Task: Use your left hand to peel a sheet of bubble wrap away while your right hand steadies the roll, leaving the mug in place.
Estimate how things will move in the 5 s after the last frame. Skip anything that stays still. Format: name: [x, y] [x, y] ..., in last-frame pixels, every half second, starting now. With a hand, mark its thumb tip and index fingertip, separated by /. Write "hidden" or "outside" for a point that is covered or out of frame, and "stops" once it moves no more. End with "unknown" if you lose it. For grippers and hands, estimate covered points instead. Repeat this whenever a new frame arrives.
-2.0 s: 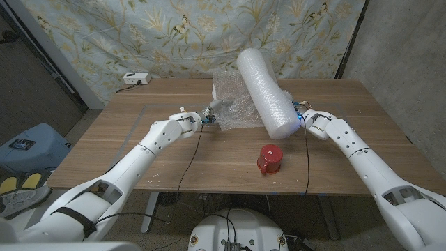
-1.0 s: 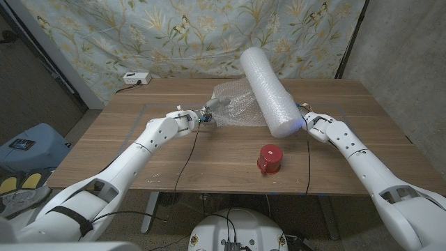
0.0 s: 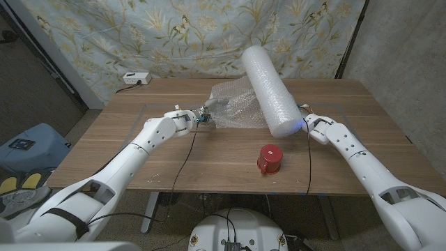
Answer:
bubble wrap roll: [259, 96] [259, 98] [259, 98] [258, 98] [257, 98] [256, 98] [255, 99] [254, 100] [252, 101] stops
left robot hand: [226, 100]/[228, 100] [219, 100]/[223, 98] [214, 100]/[218, 99] [211, 99]/[215, 99] [209, 97]/[213, 98] [206, 95]/[211, 96] [203, 95]/[209, 96] [201, 94]/[206, 95] [198, 94]/[203, 95] [195, 93]/[200, 95] [192, 93]/[198, 95]

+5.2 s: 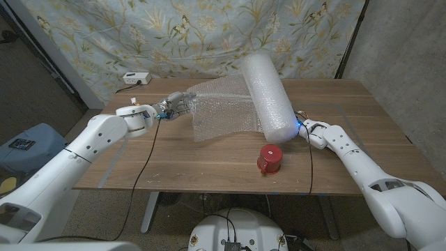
left robot hand: [191, 93]/[197, 95] [186, 92]/[192, 93] [182, 91]/[189, 93] [178, 91]/[185, 92] [174, 90]/[181, 91] [170, 89]/[178, 90] [167, 87]/[175, 88] [165, 84]/[173, 85] stops

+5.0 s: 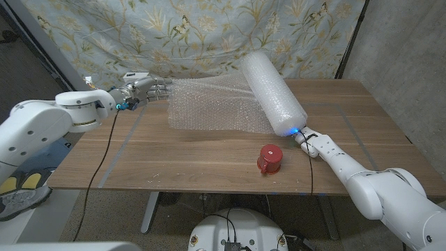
bubble wrap roll: [241, 98] [240, 98] [237, 97] [233, 95] [232, 95] [229, 96] [229, 96] [230, 96] [229, 95] [227, 95] [224, 95]
left robot hand: [165, 80]/[173, 82] [164, 79]/[171, 81] [160, 74]/[168, 76] [156, 70]/[165, 72] [152, 71]/[161, 73] [144, 69]/[154, 70] [139, 66]/[148, 68] [140, 65]/[150, 67] [141, 63]/[151, 64] [133, 64]/[143, 66] [125, 65]/[135, 67]
right robot hand: [268, 105]/[280, 92] [268, 105]/[280, 91] [269, 104]/[281, 89] [270, 101]/[284, 85] stops

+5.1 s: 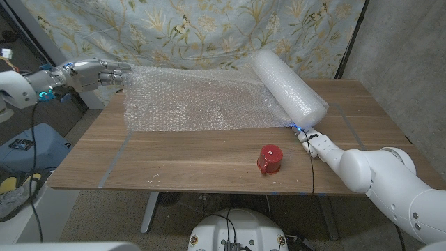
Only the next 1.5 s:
left robot hand: [123, 66]/[133, 68] [125, 64]/[134, 66] [128, 65]/[138, 67] [132, 64]/[141, 66]

